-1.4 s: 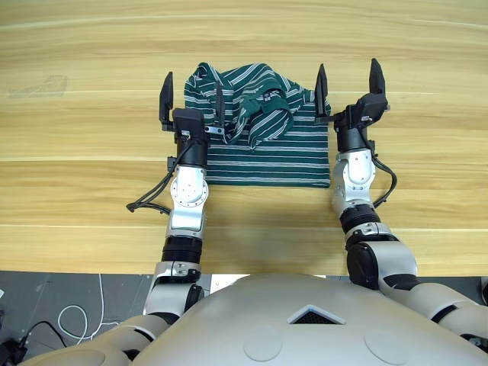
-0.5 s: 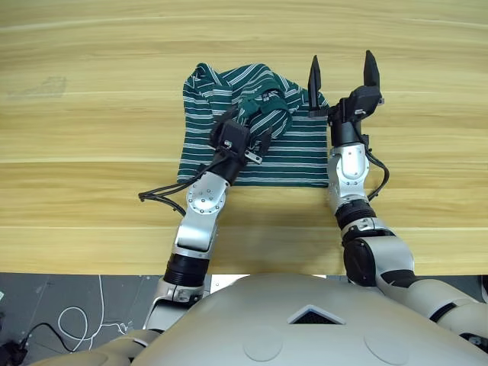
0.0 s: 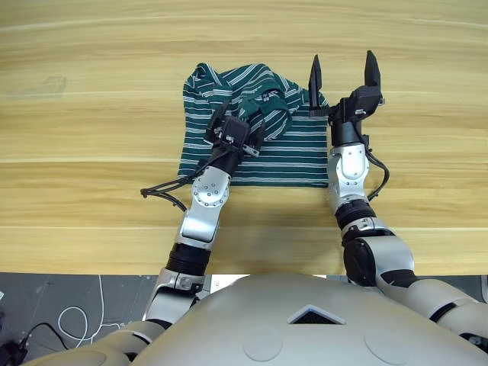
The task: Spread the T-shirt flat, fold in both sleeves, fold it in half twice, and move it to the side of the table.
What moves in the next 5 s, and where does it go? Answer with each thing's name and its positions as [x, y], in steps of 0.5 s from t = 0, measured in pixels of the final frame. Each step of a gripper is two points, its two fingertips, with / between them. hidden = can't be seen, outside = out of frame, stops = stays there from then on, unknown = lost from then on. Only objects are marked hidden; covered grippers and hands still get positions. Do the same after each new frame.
green striped T-shirt: [255, 130] [255, 130] [255, 130] [254, 126] [252, 120] [252, 118] [253, 117] [254, 120] [255, 120] [255, 120] [258, 115]
left gripper: [228, 101]/[264, 120] [233, 103]/[256, 115] [238, 104]/[247, 110] [234, 79]/[239, 82] [225, 35]/[230, 40] [226, 23]/[230, 28] [239, 20]/[243, 25] [253, 33]/[257, 37] [264, 34]/[267, 38] [264, 35]/[267, 39] [247, 30]/[251, 33]
right gripper: [316, 54]/[369, 50] [315, 54]/[368, 50] [314, 55]/[367, 50] [289, 84]/[335, 71] [249, 133]/[285, 108] [251, 136]/[287, 108] [256, 135]/[293, 109] [252, 136]/[289, 111] [252, 135]/[285, 112] [259, 129]/[279, 116] [280, 108]/[283, 106]

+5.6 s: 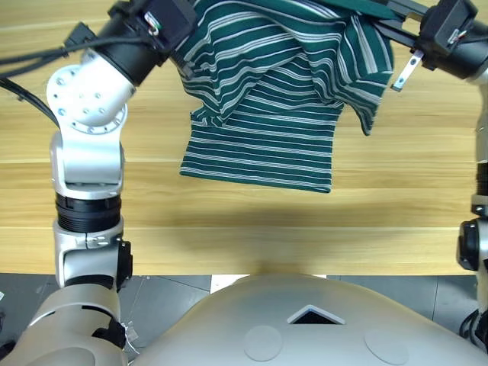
green striped T-shirt: [274, 82] [291, 65] hidden [305, 65] [291, 101] [276, 138] [271, 143] [273, 141] [277, 136] [270, 145] [272, 146]
left gripper: [207, 0]/[212, 0] outside outside [230, 66]/[230, 70] [233, 134]/[232, 139] [234, 198]/[232, 204] [229, 174]/[222, 192] [235, 150]/[223, 187] [234, 95]/[230, 139] [229, 88]/[226, 133] [230, 94]/[226, 138]
right gripper: [357, 14]/[360, 7] outside outside [371, 58]/[372, 52] [345, 114]/[345, 108] [310, 174]/[311, 166] [281, 185]/[281, 170] [310, 194]/[300, 164] [325, 210]/[323, 184] [312, 198]/[315, 176] [324, 185]/[325, 179]

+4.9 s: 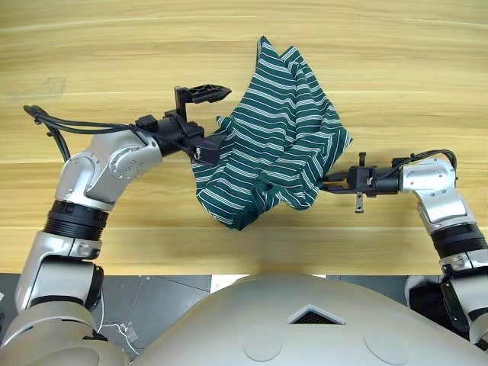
green striped T-shirt: [271, 145] [276, 152] [278, 159] [276, 165] [277, 164] [278, 164] [278, 164] [278, 164] [279, 163] [285, 159] [285, 160]
left gripper: [231, 91]/[227, 135] [224, 107]/[223, 148] [219, 122]/[220, 160] [219, 129]/[219, 167] [221, 127]/[221, 166] [223, 127]/[223, 165] stops
right gripper: [318, 187]/[319, 181] [348, 178]/[348, 174] [366, 183]/[365, 174] [360, 200]/[360, 174] [349, 200]/[352, 158] [355, 163]/[367, 127] [360, 156]/[373, 137] [356, 167]/[361, 160] [358, 160]/[361, 157] [377, 138]/[379, 135] [387, 134]/[392, 119]

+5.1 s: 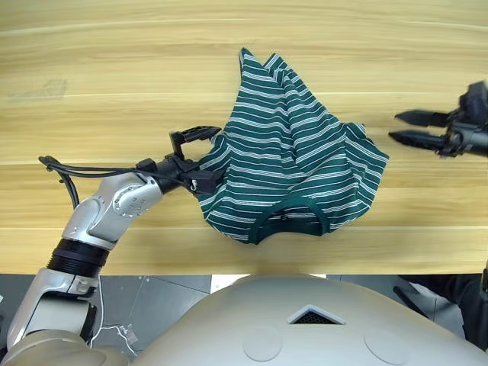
green striped T-shirt: [285, 161] [285, 162] [285, 162] [285, 159] [291, 151] [287, 153] [290, 173] [291, 173] [295, 174] [305, 173] [295, 164]
left gripper: [222, 129]/[226, 168] [225, 0]/[264, 25] [261, 53]/[264, 100] [246, 59]/[251, 108] [217, 65]/[230, 112] [218, 75]/[233, 121] [230, 123]/[237, 164] [246, 126]/[245, 167] [262, 139]/[254, 178] [265, 136]/[259, 176] [247, 104]/[251, 146]
right gripper: [388, 133]/[394, 116] [316, 46]/[338, 19] [303, 97]/[319, 75] [322, 94]/[335, 78] [352, 95]/[371, 82] [344, 56]/[370, 39] [327, 77]/[351, 57] [298, 86]/[308, 74] [302, 90]/[306, 82] [335, 67]/[350, 55] [366, 25]/[400, 13]

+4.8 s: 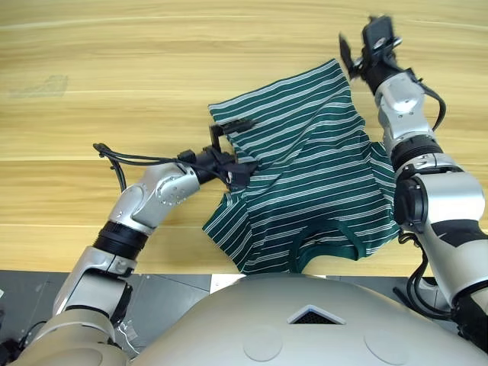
green striped T-shirt: [303, 172] [283, 152] [271, 140] stops
left gripper: [259, 121]/[261, 163] [229, 77]/[237, 121] [201, 31]/[219, 81] [166, 27]/[207, 77] [151, 157]/[184, 153] [163, 167]/[169, 161] [164, 165]/[170, 161] [166, 164]/[171, 160] [173, 161]/[177, 157] [181, 158]/[185, 154] [202, 164]/[205, 161]
right gripper: [340, 34]/[371, 17] [404, 13]/[444, 6] [433, 0]/[484, 0] [422, 0]/[480, 0] [458, 0]/[486, 0] [466, 0]/[486, 0] [460, 0]/[486, 0] [453, 0]/[486, 0] [447, 1]/[486, 0] [440, 1]/[486, 0] [437, 2]/[486, 0]

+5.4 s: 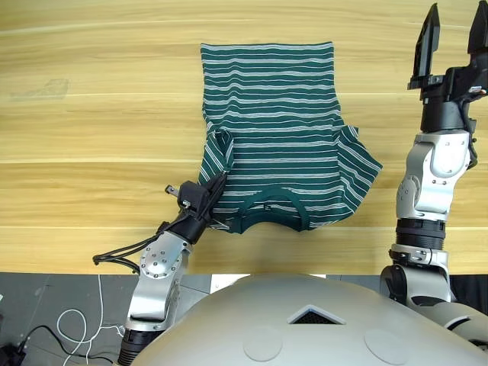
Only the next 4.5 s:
left gripper: [224, 173]/[227, 172] [226, 181]/[242, 194] [107, 138]/[130, 136] [66, 123]/[93, 115] [79, 127]/[106, 120] [98, 132]/[126, 128] [121, 139]/[149, 139] [137, 146]/[164, 147] [145, 148]/[172, 151] [124, 129]/[152, 148]
right gripper: [436, 3]/[484, 0] [425, 16]/[470, 10] [384, 119]/[403, 120] [369, 160]/[375, 162] [369, 159]/[373, 160] [354, 162]/[358, 162] [329, 165]/[333, 164] [314, 162]/[318, 160] [298, 175]/[307, 167] [379, 114]/[412, 89]

